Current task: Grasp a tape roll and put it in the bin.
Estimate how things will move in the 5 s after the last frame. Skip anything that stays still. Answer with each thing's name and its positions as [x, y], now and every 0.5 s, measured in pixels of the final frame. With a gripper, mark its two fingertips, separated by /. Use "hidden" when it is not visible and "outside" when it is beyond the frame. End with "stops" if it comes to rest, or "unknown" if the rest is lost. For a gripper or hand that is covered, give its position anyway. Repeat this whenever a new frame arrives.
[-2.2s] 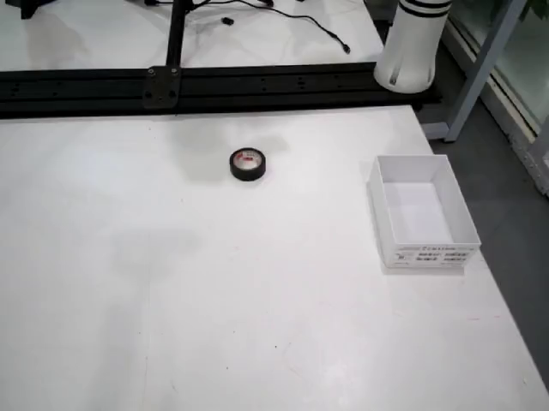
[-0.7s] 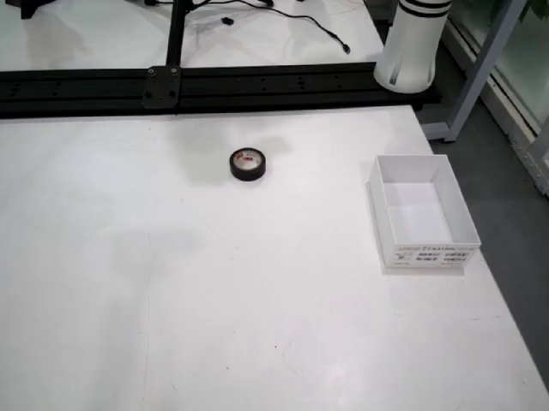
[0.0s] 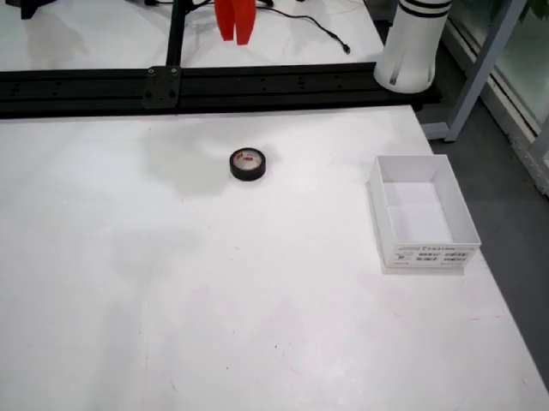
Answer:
black tape roll: [248, 164] [248, 164] [248, 164] [248, 164] [248, 164] [248, 167] [253, 167] [282, 140] [356, 129] [416, 140] [427, 170]
red gripper: [227, 39]/[243, 44] [240, 75]/[257, 83] [250, 110]/[266, 117] [248, 140]/[262, 149] [240, 163]/[254, 173] [245, 171]/[258, 180] [255, 169]/[264, 177] [286, 137]/[296, 144] [363, 124]/[377, 131] [425, 135]/[440, 141] [423, 160]/[445, 164]

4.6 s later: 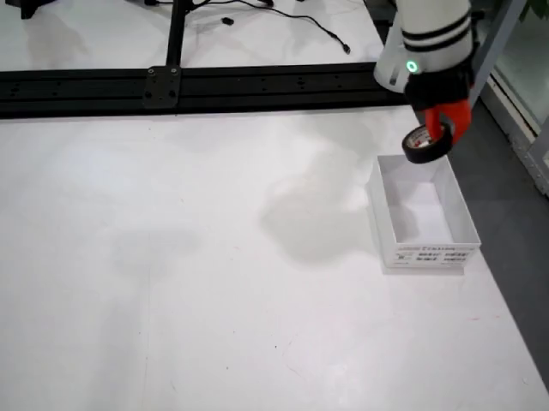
black tape roll: [427, 143] [426, 177] [426, 211] [425, 224] stops
red gripper: [437, 139]/[452, 144] [420, 165]/[443, 170] [404, 192]/[433, 195] [410, 179]/[434, 181] [431, 139]/[440, 140] outside outside outside outside outside outside

